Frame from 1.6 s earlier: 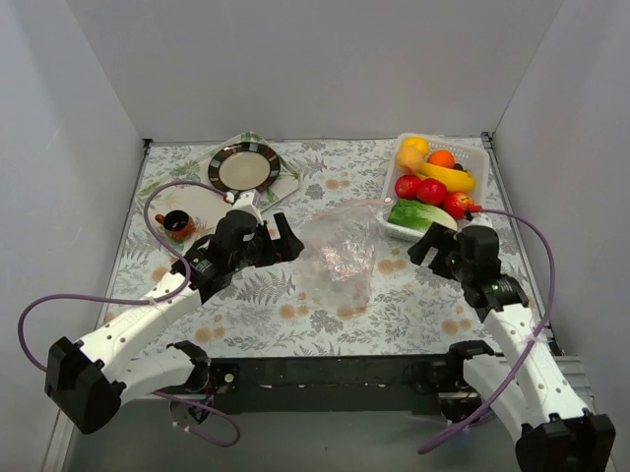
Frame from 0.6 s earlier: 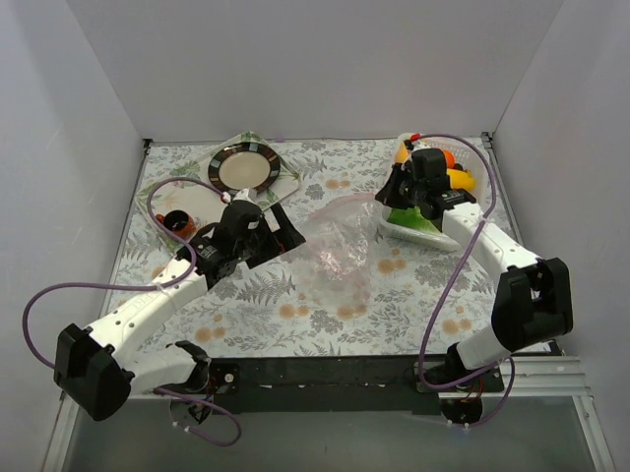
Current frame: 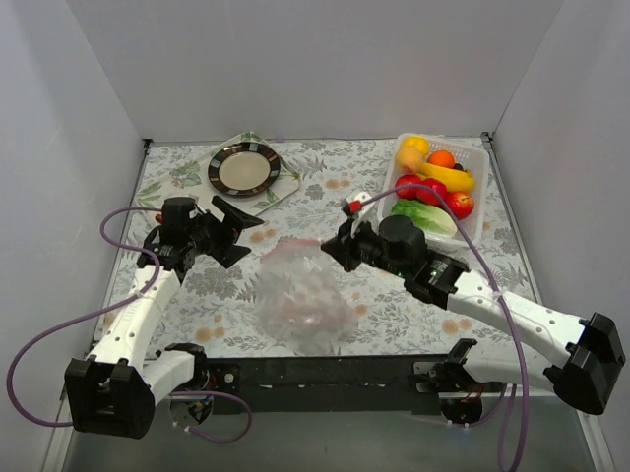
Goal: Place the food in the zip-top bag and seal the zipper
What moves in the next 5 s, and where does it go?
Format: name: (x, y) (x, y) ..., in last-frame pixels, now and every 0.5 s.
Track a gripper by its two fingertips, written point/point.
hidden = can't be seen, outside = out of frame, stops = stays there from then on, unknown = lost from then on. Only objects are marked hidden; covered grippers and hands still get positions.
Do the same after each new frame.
clear zip-top bag: (303, 297) (330, 266) (354, 240) (350, 248) stops
robot's left gripper: (250, 249)/(262, 221) (249, 260)/(259, 238) (253, 257)/(261, 239) (274, 271)/(282, 259) (286, 264)/(294, 252) (287, 261)/(294, 250) (286, 251)/(294, 241) (287, 246)/(295, 238) (288, 246)/(295, 238) (290, 247)/(297, 240) (294, 249)/(299, 244)
robot's right gripper: (322, 243)/(322, 243) (332, 205)/(332, 205) (321, 279)/(321, 279) (317, 275)/(317, 275) (317, 275)/(317, 275) (320, 275)/(320, 275) (322, 277)/(322, 277) stops

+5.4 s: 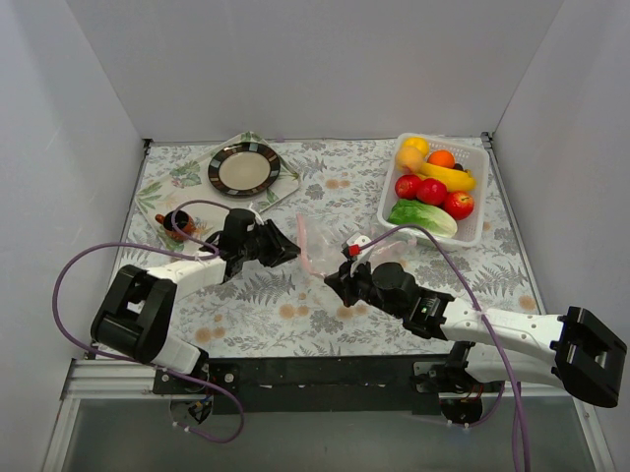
clear zip-top bag: (351, 250) (344, 241) (313, 212) (294, 228) (272, 230) (271, 242) (274, 248) (275, 245) (277, 244) stops
peach: (409, 160) (409, 160) (409, 160) (409, 160) (409, 160) (409, 160) (409, 160) (409, 160) (409, 160) (409, 160) (388, 174)
robot's left gripper: (297, 255)/(302, 250) (305, 258)/(307, 257) (288, 199)/(290, 199) (271, 216)/(273, 216) (231, 200)/(234, 199) (264, 219)/(266, 218) (282, 220)/(284, 219) (287, 219)/(289, 218) (290, 218)/(292, 218) stops
robot's right gripper: (325, 278)/(325, 278) (317, 277)/(319, 276) (292, 210)/(319, 199) (274, 205)/(289, 201) (305, 206)/(305, 206) (307, 229)/(320, 226) (362, 184)/(390, 182) (413, 155)/(443, 163) (402, 141)/(431, 148) (403, 157)/(419, 162) (408, 156)/(428, 161)

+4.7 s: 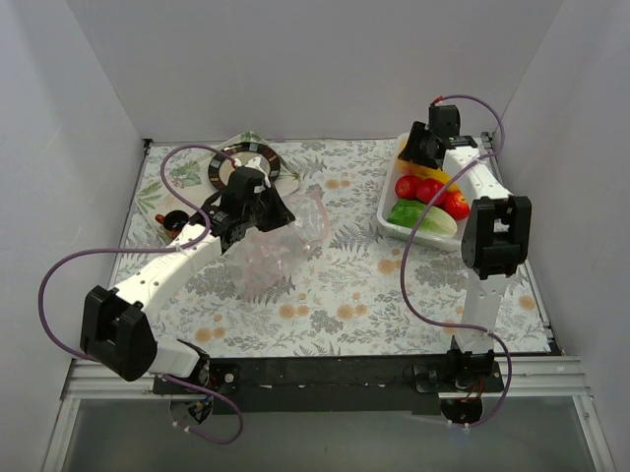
clear zip-top bag: (280, 243) (279, 241) (281, 239) (282, 235) (283, 230) (285, 228) (287, 228) (290, 225) (292, 222) stops
peach: (409, 160) (377, 181) (336, 207) (314, 218) (289, 237) (271, 253) (270, 256) (273, 253) (276, 250) stops
yellow lemon: (414, 148) hidden (413, 150) (413, 150) (413, 150) (413, 150) (413, 150) (413, 151) (414, 147) (418, 135) (423, 123)
robot's left gripper: (292, 217)/(294, 217) (294, 215)/(296, 215) (297, 211)/(299, 211) (302, 208)/(304, 207) (297, 201)/(299, 200) (295, 203)/(297, 202) (303, 207)/(304, 207) (305, 202)/(307, 201) stops
robot's right gripper: (404, 157)/(419, 162) (401, 158)/(421, 163) (321, 207)/(338, 205) (299, 211)/(325, 208) (305, 205)/(335, 199) (394, 141)/(428, 144) (408, 132)/(436, 139) (403, 144)/(429, 152) (401, 146)/(426, 155) (406, 147)/(420, 154) (415, 120)/(435, 127)

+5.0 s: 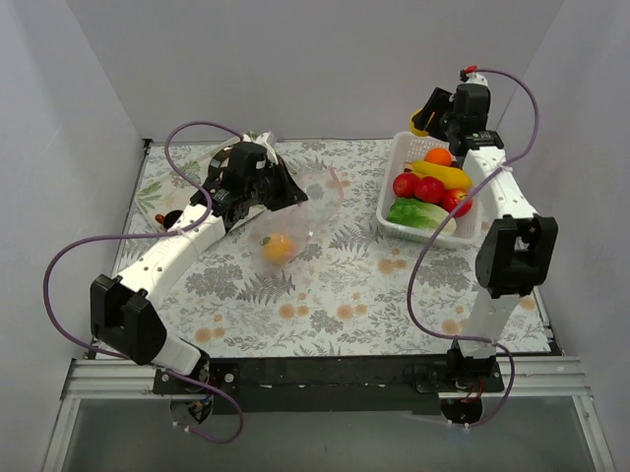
clear zip-top bag: (292, 218) (290, 217) (292, 214) (290, 210) stops
yellow lemon: (423, 122) (365, 163) (321, 199) (286, 215) (274, 217) (277, 219) (277, 219) (277, 219) (277, 219) (273, 221) (270, 222)
round red fruit: (429, 191) hidden (430, 190) hidden hidden (429, 190) (430, 189) (400, 169) (343, 169) (301, 204) (286, 223)
robot's left gripper: (305, 197)/(307, 197) (302, 196)/(304, 195) (304, 193)/(305, 192) (303, 191)/(305, 190) (293, 184)/(295, 183) stops
robot's right gripper: (416, 119)/(435, 127) (360, 162)/(379, 162) (314, 198)/(334, 198) (312, 182)/(338, 180) (411, 156)/(445, 163) (413, 188)/(444, 192) (416, 191)/(444, 195) (415, 166)/(438, 169) (320, 175)/(342, 170) (304, 181)/(335, 175) (409, 171)/(444, 176)

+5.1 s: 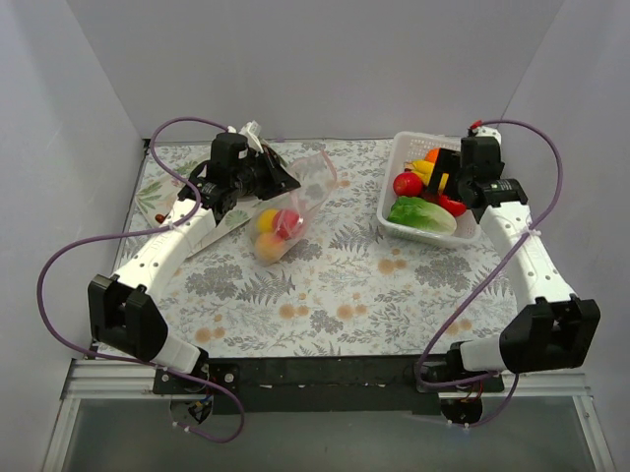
red-yellow apple: (453, 202) (453, 202) (453, 200) (432, 165) (367, 165) (309, 191) (292, 201) (283, 199) stops
red tomato: (408, 185) (408, 185) (408, 185) (408, 185) hidden hidden hidden (408, 185) (408, 185) (408, 183) (407, 165)
robot's right gripper: (435, 186)/(470, 194) (446, 197)/(478, 208) (442, 201)/(469, 210) (450, 179)/(476, 187) (342, 167)/(368, 164) (305, 186)/(336, 180) (359, 152)/(393, 152) (401, 172)/(431, 177) (399, 174)/(426, 183) (404, 180)/(417, 186) (409, 155)/(429, 162)

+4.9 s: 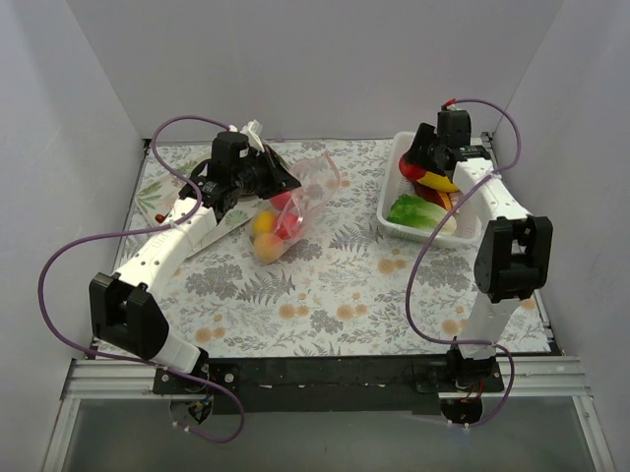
red tomato: (413, 166) (362, 160) (330, 174) (309, 201) (300, 213) stops
bunch of yellow bananas: (442, 175) hidden (442, 175) (442, 175) (442, 175) (442, 175) (441, 175) (440, 175) (439, 175) (440, 154) (409, 127)
robot's right gripper: (408, 159)/(427, 166) (373, 152)/(394, 154) (317, 173)/(339, 171) (310, 174)/(341, 169) (427, 148)/(461, 156) (456, 160)/(474, 183) (454, 168)/(461, 194) (456, 168)/(461, 193) (453, 175)/(456, 184) (456, 160)/(460, 168) (431, 124)/(438, 130)

